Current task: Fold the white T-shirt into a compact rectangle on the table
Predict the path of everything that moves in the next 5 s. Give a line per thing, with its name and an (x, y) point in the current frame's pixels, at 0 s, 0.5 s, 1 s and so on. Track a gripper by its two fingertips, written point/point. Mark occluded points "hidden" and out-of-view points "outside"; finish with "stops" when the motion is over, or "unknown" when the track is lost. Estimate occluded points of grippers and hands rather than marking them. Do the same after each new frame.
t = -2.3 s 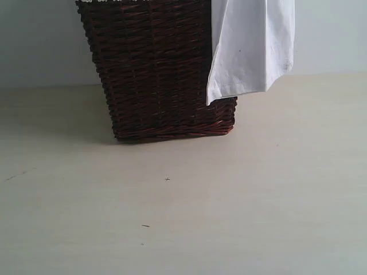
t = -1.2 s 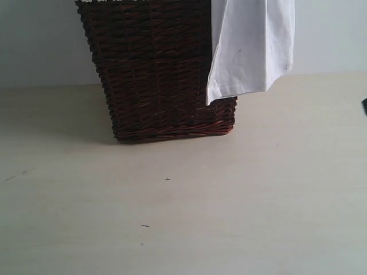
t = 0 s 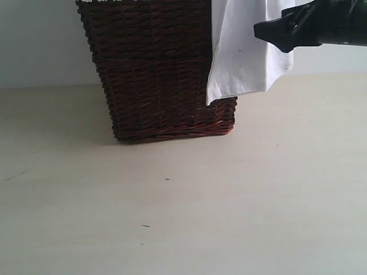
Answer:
white T-shirt with red lettering: (251, 47) (252, 46) (300, 32) (339, 21) hidden (261, 140) (225, 125) (185, 152) (220, 187) (255, 188) (261, 194)
dark brown wicker basket: (163, 66) (163, 66) (166, 68) (175, 72) (193, 79) (196, 80) (196, 80) (196, 80) (196, 80) (196, 80) (196, 77)
robot's right gripper: (255, 31)/(279, 18) (261, 27)/(262, 27) outside outside outside outside outside (192, 94)/(192, 93) (273, 129)/(273, 128) outside (290, 41)/(295, 25)

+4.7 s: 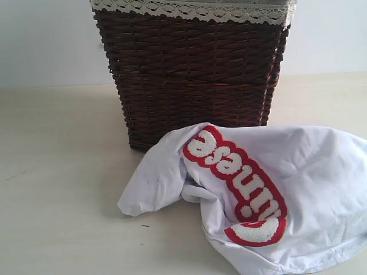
white T-shirt with red lettering: (261, 194) (261, 194) (261, 194) (261, 194) (261, 194) (256, 198) (244, 210) (232, 222) stops
dark brown wicker basket: (196, 80) (196, 74) (196, 69) (201, 63) stops
robot's right gripper: outside (234, 83)/(234, 82) (224, 73)/(224, 73) (218, 44)/(218, 44) (226, 60)/(226, 59) (228, 251)/(222, 214) (215, 258)/(215, 252) (185, 247)/(183, 240) outside/(213, 221) (315, 186)/(318, 158) (313, 205)/(314, 197)

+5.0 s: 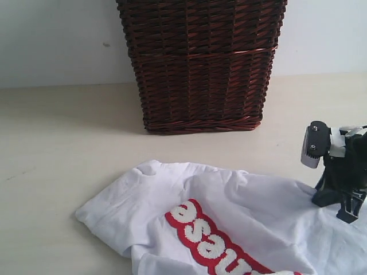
white T-shirt with red lettering: (229, 223) (230, 227) (231, 230) (231, 230) (231, 230) (238, 229) (255, 223) (268, 215) (276, 211) (275, 212) (269, 212)
robot's right gripper: (313, 205)/(314, 197) (340, 226)/(339, 224) outside outside/(365, 189) (358, 250)/(351, 216) (362, 256)/(359, 244) (358, 160)/(359, 159) outside outside (324, 119)/(333, 111) (277, 193)/(278, 192)

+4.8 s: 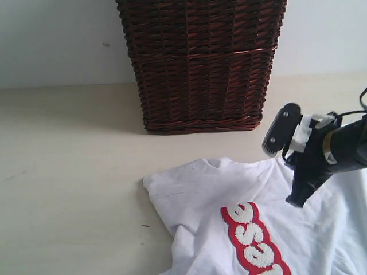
white T-shirt with red lettering: (275, 212) (259, 213) (250, 213) (250, 213) (249, 215) stops
robot's right gripper: (288, 161)/(288, 161) (241, 199)/(241, 199) (225, 153)/(225, 153) (337, 199)/(337, 199) (304, 242)/(304, 242) (341, 187)/(355, 164) (366, 219)/outside outside (358, 225)/outside (365, 201)/outside (366, 226)/outside

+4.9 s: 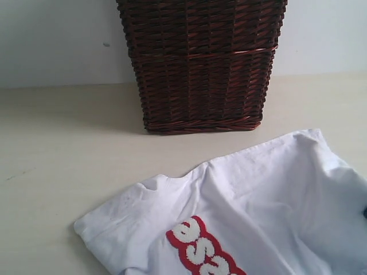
robot's right gripper: (366, 217)/outside (333, 201)/(339, 188) (361, 154)/(366, 148) outside (362, 219)/(362, 219) (359, 210)/(366, 199) (353, 208)/(361, 187) (342, 182)/(356, 173) (339, 181)/(361, 176) (351, 209)/(358, 186) (354, 230)/(351, 207)

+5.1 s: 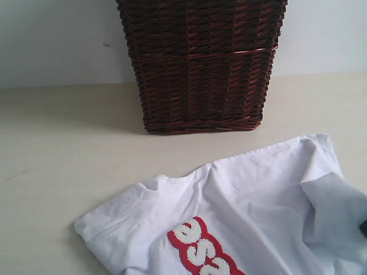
white T-shirt with red lettering: (247, 218) (259, 220) (266, 221) (266, 221) (266, 221) (266, 221) (266, 221) (266, 220) stops
robot's right gripper: (359, 232)/(357, 225) outside outside outside outside outside outside outside outside outside outside

